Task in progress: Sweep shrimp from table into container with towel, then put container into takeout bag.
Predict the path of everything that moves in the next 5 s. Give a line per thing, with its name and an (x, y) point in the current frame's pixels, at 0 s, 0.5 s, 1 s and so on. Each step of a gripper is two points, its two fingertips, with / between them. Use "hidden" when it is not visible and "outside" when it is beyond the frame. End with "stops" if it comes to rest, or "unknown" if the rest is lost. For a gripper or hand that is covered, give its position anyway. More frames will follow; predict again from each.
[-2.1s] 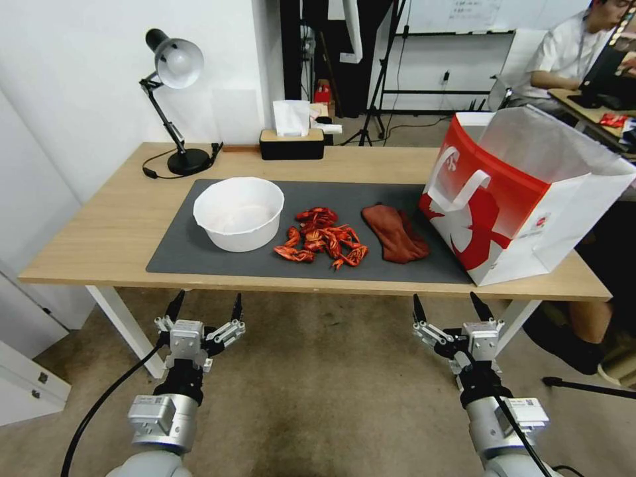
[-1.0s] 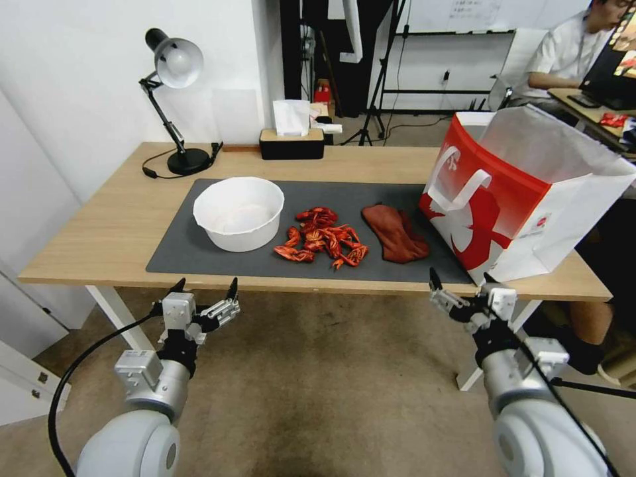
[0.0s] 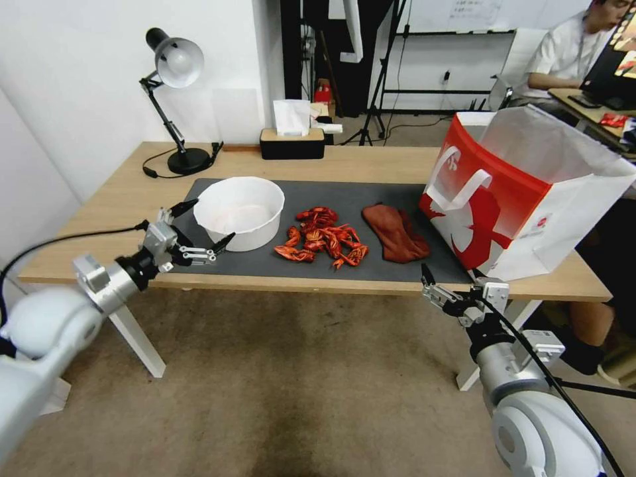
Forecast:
white plastic container: (240, 214) (240, 214) (240, 214) (232, 214) (249, 234) (284, 267) (298, 387) (288, 339) (288, 329) (288, 320) (288, 322)
robot's left gripper: (205, 204)/(235, 238) (238, 210)/(248, 249) (244, 226)/(246, 258) (239, 234)/(240, 244) (248, 242)/(248, 242) (280, 321)/(279, 321) (283, 441)/(283, 441) (280, 377)/(280, 377) (281, 356)/(281, 357) stops
robot's right gripper: (476, 269)/(427, 265) (485, 269)/(435, 263) (489, 270)/(439, 264) (489, 271)/(439, 264) (490, 270)/(440, 263) (490, 268)/(439, 261) (490, 268)/(440, 262) (493, 269)/(441, 262) (488, 248)/(438, 244) (446, 219)/(403, 218) (420, 224)/(381, 228)

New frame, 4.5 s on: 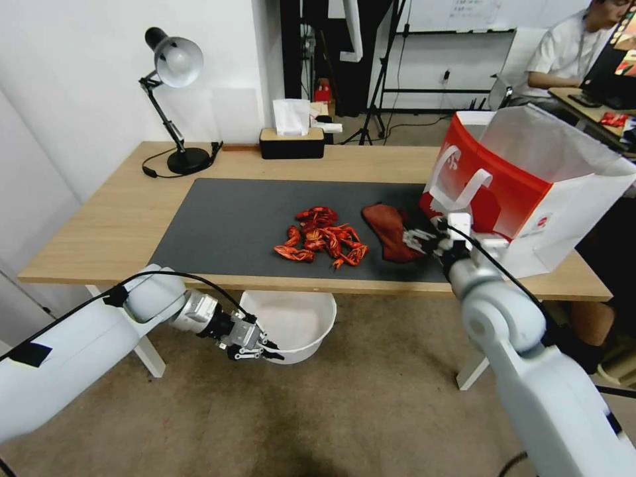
white plastic container: (288, 320) (288, 322) (287, 323) (287, 323) (286, 322) (286, 323) (295, 323) (301, 323) (304, 323) (301, 322) (297, 320)
pile of red shrimp: (322, 238) (322, 238) (322, 238) (322, 238) (322, 238) (322, 238) (322, 238) (319, 241) (314, 245) (307, 251) (299, 257)
reddish-brown towel: (395, 234) (395, 234) (394, 232) (393, 231) (390, 221) (380, 198) (368, 209) (357, 220) (347, 230) (336, 240) (326, 251)
robot's left gripper: (280, 357)/(280, 357) (280, 360)/(280, 360) (280, 359)/(280, 360) (280, 360)/(280, 360) (278, 358)/(278, 358) (279, 361)/(279, 361) (289, 362)/(288, 362) (295, 362)/(295, 362) stops
robot's right gripper: (446, 219)/(403, 218) (420, 224)/(381, 228) (412, 233)/(381, 237) (402, 239)/(393, 240) (394, 233)/(391, 233) (385, 201)/(383, 201) (376, 212)/(373, 213) (360, 232)/(357, 233) (351, 245)/(348, 246) (343, 255)/(340, 257) (332, 267)/(329, 269)

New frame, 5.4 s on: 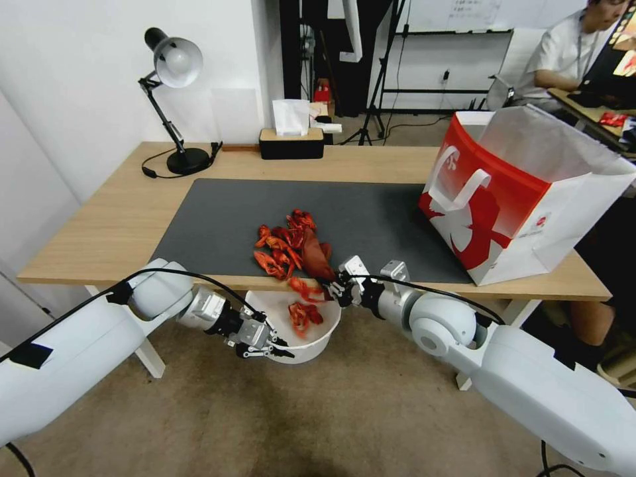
white plastic container: (293, 319) (290, 318) (286, 316) (286, 316) (286, 317) (282, 316) (272, 314) (265, 313) (263, 314) stops
pile of red shrimp: (292, 262) (286, 264) (280, 266) (280, 266) (280, 266) (279, 266) (277, 266) (275, 268) (271, 279) (268, 290) (263, 299)
reddish-brown towel: (317, 260) (311, 265) (305, 270) (315, 251) (339, 209) (338, 192) (309, 200) (293, 212) (282, 225) (270, 238) (260, 251)
robot's left gripper: (291, 354)/(290, 354) (288, 352)/(288, 352) (285, 349)/(285, 349) (285, 350)/(284, 351) (284, 352)/(284, 352) (278, 351)/(278, 351) (267, 348)/(267, 349) (261, 347)/(261, 348) stops
robot's right gripper: (324, 280)/(321, 282) (314, 295)/(311, 298) (312, 294)/(309, 297) (327, 262)/(324, 265) (350, 217)/(347, 219) (346, 200)/(343, 202) (318, 207)/(316, 210) (305, 223)/(303, 225) (288, 232)/(287, 235) (283, 248)/(282, 251) (276, 261)/(275, 264)

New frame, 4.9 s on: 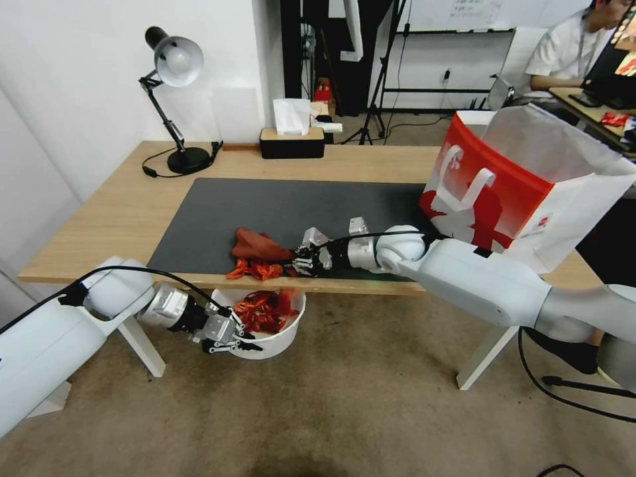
pile of red shrimp: (263, 297) (262, 305) (260, 311) (261, 311) (262, 311) (262, 313) stops
reddish-brown towel: (261, 248) (254, 260) (245, 278) (242, 264) (239, 249) (288, 222) (362, 201) (371, 223) (372, 229) stops
robot's right gripper: (277, 259)/(276, 263) (270, 272)/(269, 275) (265, 288)/(264, 292) (258, 307)/(257, 311) (255, 284)/(254, 288) (281, 215)/(279, 217) (365, 210)/(362, 213) (376, 233)/(372, 235) (390, 223)/(368, 236) (418, 210)/(377, 229) (458, 270)/(408, 285)

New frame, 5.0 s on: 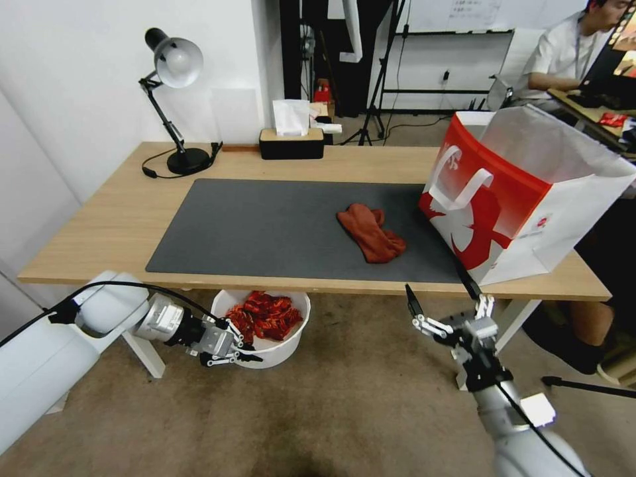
white plastic container: (261, 323) (264, 326) (263, 332) (261, 294) (259, 255) (264, 215) (320, 160) (395, 122) (469, 96) (530, 79) (550, 93)
pile of red shrimp: (264, 317) (267, 319) (265, 325) (264, 289) (263, 253) (269, 214) (324, 159) (396, 123) (469, 100) (529, 86) (552, 103)
robot's left gripper: (259, 358)/(259, 358) (261, 361)/(261, 361) (259, 373)/(259, 373) (254, 413)/(253, 413) (257, 368)/(257, 369) (257, 268)/(257, 268) (323, 190)/(323, 190) (396, 160)/(396, 160) (455, 124)/(455, 124) (513, 120)/(513, 120) (543, 132)/(543, 133)
robot's right gripper: (458, 270)/(408, 285) (471, 307)/(420, 315) (472, 306)/(422, 313) (470, 300)/(423, 308) (469, 301)/(423, 309) (466, 296)/(420, 304) (465, 290)/(418, 298) (464, 288)/(418, 296) (463, 292)/(417, 299) (463, 291)/(416, 298) (458, 289)/(412, 296)

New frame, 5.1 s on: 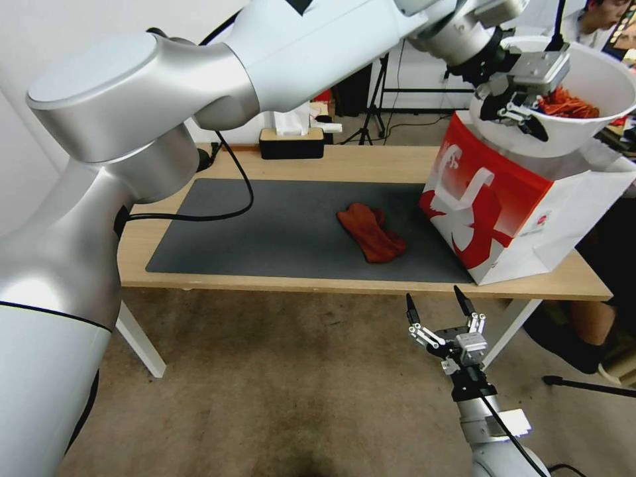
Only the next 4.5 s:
white plastic container: (555, 95) (537, 119) (505, 148) (481, 171) (489, 169) stops
pile of red shrimp: (556, 107) (538, 133) hidden hidden hidden hidden hidden hidden hidden hidden
robot's left gripper: (543, 136)/(543, 136) (527, 158)/(526, 159) (523, 162)/(517, 171) (558, 125)/(533, 165) outside/(497, 64) outside/(330, 22) (157, 55)/(211, 89) (120, 192)/(177, 203) (136, 259)/(191, 262) (152, 290)/(203, 292)
robot's right gripper: (456, 289)/(410, 297) (454, 288)/(409, 295) (453, 286)/(408, 293) (453, 285)/(409, 292) (455, 284)/(411, 292) (457, 287)/(412, 294) (455, 290)/(410, 296) (456, 292)/(408, 299) (455, 304)/(406, 310) (456, 315)/(407, 319)

